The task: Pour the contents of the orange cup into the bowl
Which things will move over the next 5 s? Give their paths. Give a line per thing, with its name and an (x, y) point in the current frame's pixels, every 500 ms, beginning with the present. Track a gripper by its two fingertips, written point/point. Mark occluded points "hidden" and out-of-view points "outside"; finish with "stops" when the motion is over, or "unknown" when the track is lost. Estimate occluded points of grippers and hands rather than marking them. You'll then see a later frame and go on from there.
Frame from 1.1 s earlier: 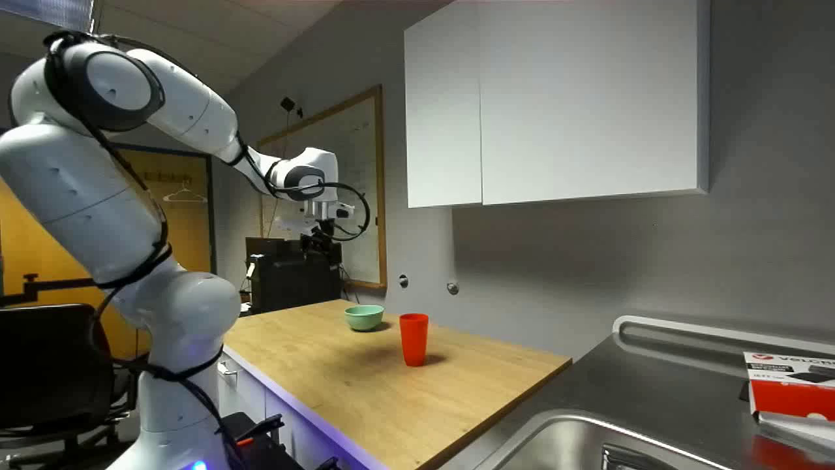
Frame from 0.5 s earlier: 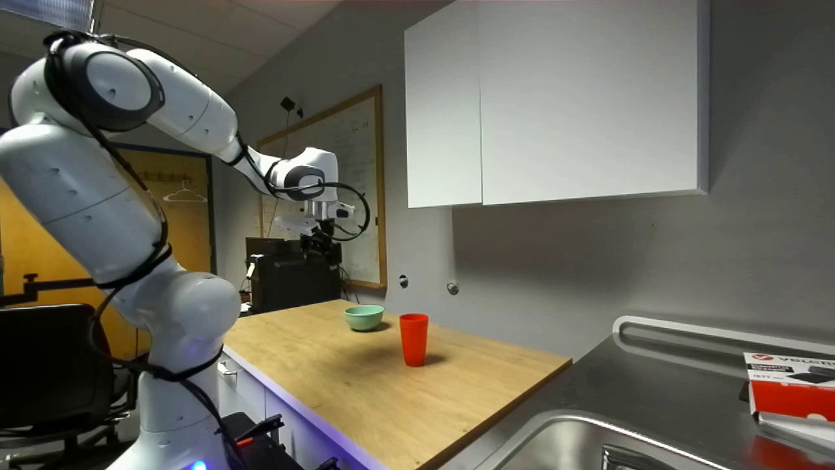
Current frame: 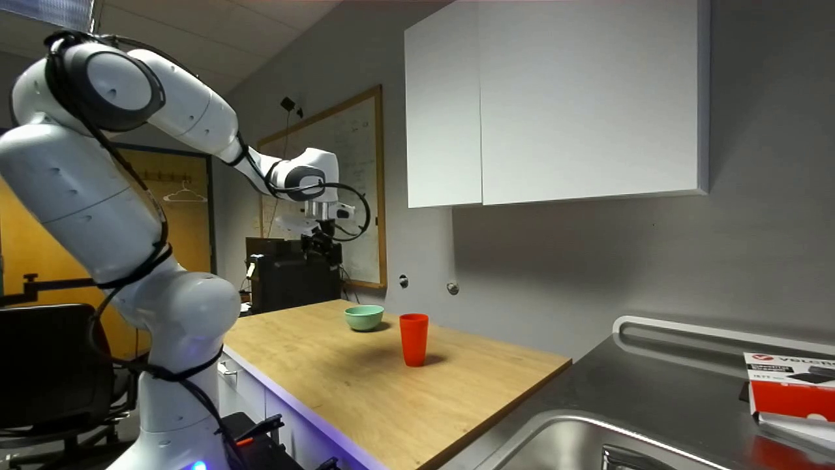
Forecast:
gripper: (331, 276)/(311, 268) (348, 276)/(330, 268) (389, 273)/(375, 265) (423, 289)/(412, 280) (439, 325)/(432, 312) (441, 325)/(436, 312) (439, 315)/(433, 301) (430, 321)/(425, 307) (420, 331)/(417, 315) (416, 340)/(414, 324) (417, 340)/(416, 334)

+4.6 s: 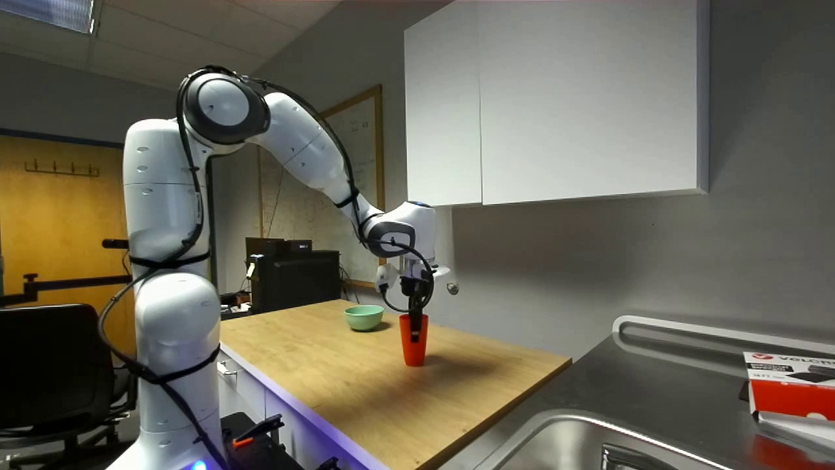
orange cup: (414, 339) (414, 338) (412, 324) (401, 298) (391, 290) (382, 290) (375, 289) (379, 285) (388, 279) (389, 270) (388, 262)
gripper: (416, 341)/(414, 327) (417, 339)/(416, 334) (414, 324)/(414, 323) (405, 292)/(404, 291) (391, 279)/(391, 279) (386, 284)/(385, 284) (373, 277)/(373, 277) (374, 273)/(374, 274) (382, 269)/(382, 270) (380, 259)/(380, 260) (378, 253)/(379, 254)

